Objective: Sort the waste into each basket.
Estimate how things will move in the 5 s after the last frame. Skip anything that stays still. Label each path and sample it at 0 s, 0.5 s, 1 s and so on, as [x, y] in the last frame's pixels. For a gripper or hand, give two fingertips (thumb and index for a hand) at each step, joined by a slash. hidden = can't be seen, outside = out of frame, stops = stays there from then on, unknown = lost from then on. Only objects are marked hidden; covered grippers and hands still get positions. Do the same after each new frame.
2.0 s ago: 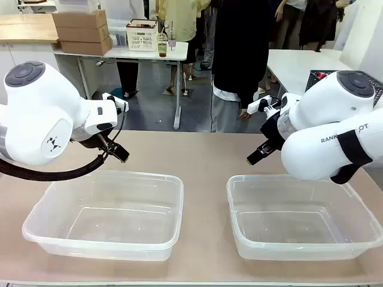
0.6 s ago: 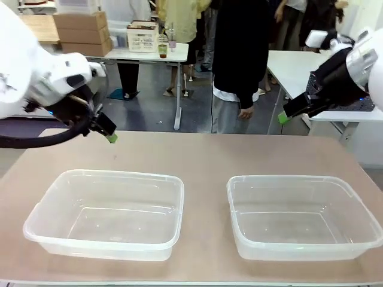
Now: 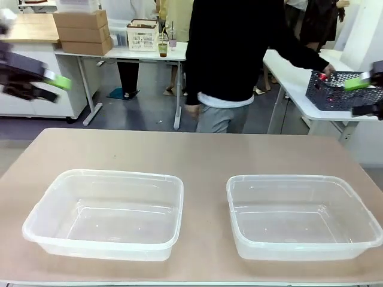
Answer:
dark gray perforated basket: [346, 91] [329, 96] [301, 134] [296, 141] stops
crushed black can: hidden [326, 94] [290, 143] [283, 152] [283, 152] [283, 152] [285, 149] [290, 149] [287, 148] [291, 152] [291, 154]
crushed red can: hidden [317, 88] [290, 126] [285, 133] [285, 133] [288, 136] [294, 133] [294, 135] [290, 136] [293, 140] [303, 147]
dented red can: [321, 77] [312, 76] [301, 114] [299, 122] [299, 122] hidden hidden [299, 122] [287, 123] [284, 127] [284, 136]
hand on the left: [197, 115]/[194, 119] [179, 124]/[176, 129] [186, 128]/[182, 132] [199, 132]/[194, 136] outside [279, 139]/[274, 142] [284, 140]/[277, 145] [292, 137]/[282, 144] [284, 136]/[274, 144] [290, 131]/[276, 137] [297, 132]/[275, 147]
hand on the right: [327, 77]/[333, 77] [328, 80]/[338, 75] [316, 120]/[329, 117] [312, 128]/[326, 126] [304, 127]/[309, 130] [307, 129]/[312, 140] [305, 127]/[308, 141] [298, 125]/[302, 134] [286, 124]/[289, 128] [291, 130]/[299, 132] [302, 127]/[317, 143]
robot's left gripper: [67, 87]/[59, 98] [17, 62]/[26, 87] [27, 68]/[30, 90] [27, 86]/[26, 105] [9, 150]/outside [10, 148]/outside [39, 173]/[18, 173] [49, 176]/[27, 175] [73, 188]/[49, 185] [65, 191]/[57, 189] [57, 187]/[55, 187]
robot's right gripper: [351, 113]/[346, 87] outside [380, 115]/outside [321, 107]/[318, 72] [191, 166]/[162, 147] [203, 174]/[173, 161] [201, 204]/[167, 195] [203, 208]/[169, 200] [201, 214]/[167, 206] [186, 214]/[177, 212] [181, 214]/[180, 214]

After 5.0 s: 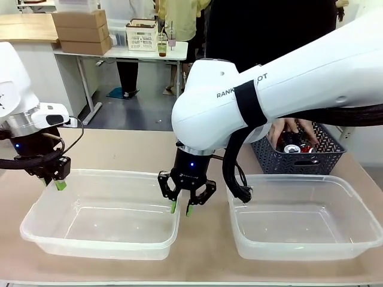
clear plastic bin: [106, 214] [104, 213] [109, 205] [141, 185] [147, 184] [188, 173] [212, 174] [217, 174] stops
crushed black can: [291, 154] [291, 152] [290, 153] [295, 155] [296, 155] [297, 155] [298, 154] [293, 146] [287, 132] [284, 99] [217, 91]
crushed red can: [303, 147] [306, 152] [318, 154] [322, 154] [313, 148] [308, 148] hidden hidden hidden hidden hidden
dented red can: [284, 136] hidden hidden hidden hidden hidden [268, 124] hidden hidden hidden hidden
hand on the left: [297, 132]/[275, 147] [290, 131]/[277, 135] [298, 137]/[290, 144] [301, 140]/[293, 147] [282, 130]/[272, 133] [307, 142]/[305, 149] [276, 118]/[271, 125] [278, 116]/[274, 124] [281, 115]/[276, 124] [287, 78]/[281, 97] [226, 96]/[203, 105]
hand on the right: [302, 127]/[317, 143] [302, 137]/[309, 143] [291, 124]/[300, 133] [307, 134]/[317, 137] [303, 137]/[311, 141] [296, 124]/[307, 140] [310, 136]/[319, 148] [311, 141]/[320, 151] [310, 140]/[319, 151] outside outside
robot's left gripper: [57, 187]/[55, 187] [58, 188]/[56, 188] [54, 184]/[52, 184] [77, 149]/[75, 149] [79, 162]/[77, 162] [122, 148]/[120, 148] [151, 148]/[149, 148] stops
robot's right gripper: [181, 214]/[180, 214] [179, 214]/[177, 213] [186, 204]/[183, 203] [228, 178]/[225, 178] [224, 179]/[221, 179] [262, 169]/[259, 169] [286, 172]/[283, 172] stops

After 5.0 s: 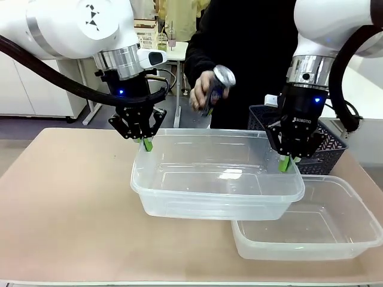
clear plastic bin: [217, 174] [217, 174] [217, 174] [217, 174] [217, 174] [217, 174] [217, 174] [217, 174] [217, 174] [216, 168] [212, 152]
dark gray perforated basket: [297, 141] [297, 141] [297, 141] [297, 141] [298, 141] [302, 141] stops
crushed black can: [217, 91] [212, 182] [210, 182] [210, 187] [207, 189] [202, 194] [201, 195] [199, 197] [196, 199] [194, 193] [191, 176]
crushed red can: hidden hidden hidden [272, 85] [205, 121] [175, 173] [171, 175] [171, 175] [171, 177] [172, 170] [172, 154]
dented red can: hidden hidden hidden hidden hidden [272, 107] [248, 110] [217, 160] [222, 177] [220, 171] [216, 154]
hand on the left: [226, 96]/[203, 105] [228, 115]/[217, 126] [281, 85]/[277, 95] [272, 91]/[267, 100] [223, 101]/[215, 111] [246, 108]/[237, 116] [257, 111]/[249, 120] [214, 128]/[207, 136] [196, 105]/[195, 116] [191, 100]/[191, 115] [180, 99]/[185, 121]
hand on the right: outside outside outside [279, 75]/[276, 92] [270, 121]/[276, 124] outside [279, 87]/[284, 93] outside outside outside outside
robot's left gripper: [150, 149]/[148, 149] [150, 149]/[148, 149] [150, 149]/[148, 149] [150, 149]/[148, 149] [150, 149]/[148, 149] [150, 149]/[148, 149] [150, 149]/[148, 149] [150, 149]/[148, 149] [150, 149]/[148, 149] [150, 149]/[148, 150] [153, 127]/[151, 127]
robot's right gripper: [285, 172]/[283, 172] [285, 172]/[283, 172] [285, 172]/[283, 172] [285, 172]/[283, 172] [285, 172]/[283, 172] [285, 172]/[283, 172] [285, 172]/[283, 172] [285, 172]/[283, 172] [285, 172]/[283, 172] [285, 172]/[283, 172] [269, 144]/[267, 144]

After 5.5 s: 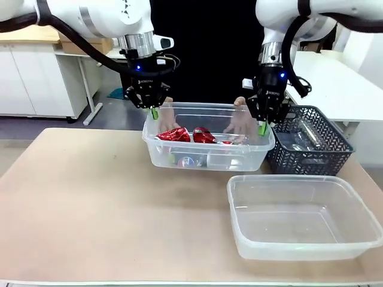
clear plastic bin: [208, 137] [207, 136] [206, 136] [207, 134] [206, 134] [206, 135] [203, 136] [194, 132] [165, 121] [65, 132] [54, 145]
crushed black can: [188, 160] [187, 159] [186, 160] [189, 157] [188, 156] [188, 159] [185, 160] [176, 151] [145, 124] [60, 132] [50, 143]
crushed red can: [173, 137] [173, 137] [174, 138] [175, 136] [175, 136] [174, 138] [172, 139] [165, 132] [138, 115] [73, 135] [59, 151]
dented red can: [211, 138] [210, 138] [211, 138] [209, 136] [209, 136] [208, 138] [206, 138] [197, 133] [163, 120] [76, 120] [69, 132]
hand on the left: [169, 99]/[179, 127] [169, 98]/[179, 127] [169, 97]/[180, 129] [162, 96]/[179, 126] [162, 94]/[180, 126] [163, 96]/[180, 128] [165, 99]/[178, 129] [160, 96]/[176, 127] outside [74, 97]/[83, 114] [59, 103]/[72, 115]
hand on the right: [238, 102]/[224, 132] [237, 101]/[224, 130] [236, 100]/[224, 130] [235, 100]/[222, 127] [233, 101]/[221, 126] [233, 102]/[220, 128] [231, 103]/[218, 128] [222, 101]/[213, 126] [194, 97]/[199, 124] [172, 104]/[168, 117] outside
robot's left gripper: [155, 118]/[153, 118] [155, 118]/[153, 118] [164, 115]/[143, 116] [170, 108]/[142, 109] [168, 106]/[140, 107] [169, 107]/[140, 108] [157, 107]/[126, 106] [127, 118]/[97, 111] [159, 130]/[127, 125] [232, 190]/[199, 181] [234, 192]/[200, 186]
robot's right gripper: [263, 135]/[261, 135] [264, 135]/[262, 135] [274, 134]/[253, 131] [286, 126]/[257, 122] [279, 124]/[252, 118] [279, 125]/[252, 120] [289, 126]/[260, 120] [371, 151]/[335, 143] [364, 158]/[328, 154] [376, 207]/[338, 202] [372, 207]/[334, 203]

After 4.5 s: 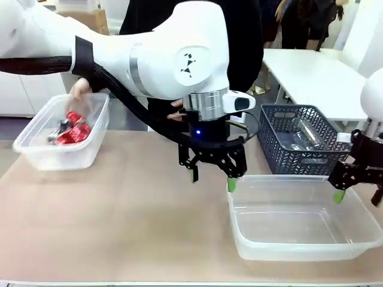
clear plastic bin: [65, 132] [54, 145] stops
clear plastic bin: [301, 217] [301, 217] [301, 217] [301, 217] [298, 217] [285, 206] [240, 172] [205, 161] [208, 163] stops
crushed black can: [60, 132] [50, 143] stops
crushed red can: [73, 135] [59, 151] stops
dented red can: [76, 120] [69, 132] stops
crushed clear plastic bottle: [301, 142] [301, 142] [301, 142] [301, 142] [308, 141] [311, 134] [305, 129] hidden [311, 132] hidden [208, 91]
plastic bottle with pink label and blue cap: [305, 153] [305, 153] [305, 153] [305, 153] [305, 151] [302, 142] hidden hidden [304, 143] [303, 140] [302, 139]
large clear plastic bottle: [311, 135] [311, 135] [311, 135] [311, 135] [314, 137] [317, 138] hidden [312, 143] [312, 142] hidden hidden
hand on the left: [74, 97]/[83, 114] [59, 103]/[72, 115] outside [267, 78]/[270, 88] [310, 134]/[305, 148] [306, 127]/[293, 146] [300, 128]/[295, 141] outside outside [268, 83]/[266, 97] [236, 93]/[224, 99]
hand on the right: [172, 104]/[168, 117] outside outside [291, 129]/[318, 135] [297, 118]/[319, 133] [300, 115]/[326, 135] outside [302, 136]/[325, 147] [304, 130]/[326, 145] outside [301, 132]/[312, 144]
robot's left gripper: [232, 190]/[199, 181] [234, 192]/[200, 186] [240, 215]/[211, 211] [240, 212]/[223, 210] [230, 212]/[226, 211] [218, 201]/[216, 201] [165, 160]/[163, 160] [139, 156]/[137, 157] stops
robot's right gripper: [376, 207]/[338, 202] [372, 207]/[334, 203] [367, 214]/[338, 211] [361, 223]/[343, 221] [355, 224]/[350, 223] [350, 219]/[348, 219] [305, 178]/[303, 178] [271, 172]/[269, 171] stops

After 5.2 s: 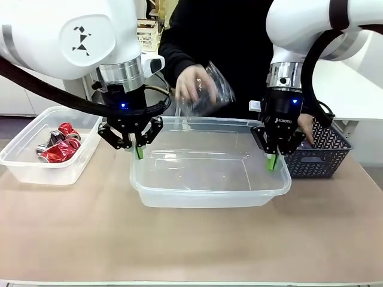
clear plastic bin: [208, 163] [208, 163] [208, 163] [208, 163] [208, 163] [208, 163] [208, 163] [208, 163] [204, 154] [202, 149] [202, 146]
crushed clear plastic bottle: [208, 91] [238, 169] [235, 174] [241, 180] [243, 179] [245, 179] [247, 178] [247, 178] [240, 164] [237, 153] [237, 148]
plastic bottle with pink label and blue cap: [302, 140] [280, 96] [215, 93] [207, 167] [206, 170] [205, 172] [205, 174] [205, 174] [201, 164] [200, 156] [202, 151]
large clear plastic bottle: hidden hidden hidden [293, 85] [254, 110] [215, 135] [191, 149] [191, 149] [187, 143] [184, 139] [184, 137]
hand on the left: [214, 100]/[196, 100] [241, 62]/[245, 81] [203, 90]/[191, 105] [229, 65]/[232, 78] [209, 72]/[212, 85] [190, 79]/[192, 91] [171, 86]/[174, 101] [152, 91]/[158, 115] [150, 92]/[165, 121] [154, 97]/[169, 126] [157, 106]/[168, 131]
hand on the right: [301, 132]/[312, 144] outside outside outside outside outside [228, 84]/[224, 97] [224, 84]/[217, 111] [223, 92]/[219, 121] [222, 99]/[220, 127] [219, 104]/[220, 133]
robot's left gripper: [141, 156]/[139, 157] [141, 156]/[139, 157] [141, 156]/[139, 157] [141, 156]/[139, 157] [141, 156]/[139, 157] [141, 157]/[139, 157] [141, 157]/[139, 157] [141, 157]/[139, 157] [139, 156]/[137, 156] [145, 147]/[143, 147] [144, 147]/[142, 147]
robot's right gripper: [272, 170]/[271, 170] [272, 170]/[271, 170] [272, 170]/[271, 170] [272, 170]/[270, 170] [272, 170]/[270, 170] [272, 170]/[270, 170] [272, 170]/[270, 170] [272, 170]/[270, 170] [267, 165]/[266, 165] [252, 143]/[250, 143] [251, 142]/[250, 142]

